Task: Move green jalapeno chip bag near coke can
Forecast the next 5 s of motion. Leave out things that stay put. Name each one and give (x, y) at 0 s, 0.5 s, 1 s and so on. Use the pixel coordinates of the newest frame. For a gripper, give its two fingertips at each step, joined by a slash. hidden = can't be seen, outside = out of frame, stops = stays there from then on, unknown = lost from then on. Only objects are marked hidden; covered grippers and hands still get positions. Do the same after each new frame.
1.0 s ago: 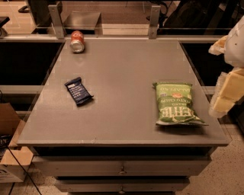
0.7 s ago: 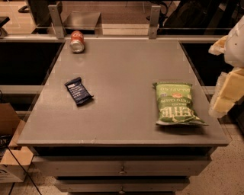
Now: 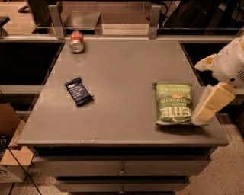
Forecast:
green jalapeno chip bag: (176, 104) (176, 104) (177, 104) (176, 105) (171, 93) (167, 81) (166, 82) (139, 70) (114, 54) (104, 46) (94, 38)
robot gripper: (196, 122)/(196, 67) (176, 125)/(181, 78) (162, 121)/(170, 86) (159, 113)/(166, 89) (155, 95)/(159, 76) (150, 79)/(152, 64) (149, 80)/(152, 64) (125, 68)/(128, 53) (102, 51)/(106, 37) (93, 42)/(97, 30) (84, 34)/(88, 24)

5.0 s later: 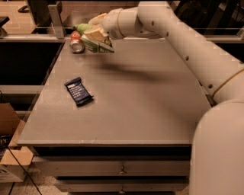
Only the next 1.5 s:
green jalapeno chip bag: (94, 38) (94, 39) (95, 43) (97, 49)

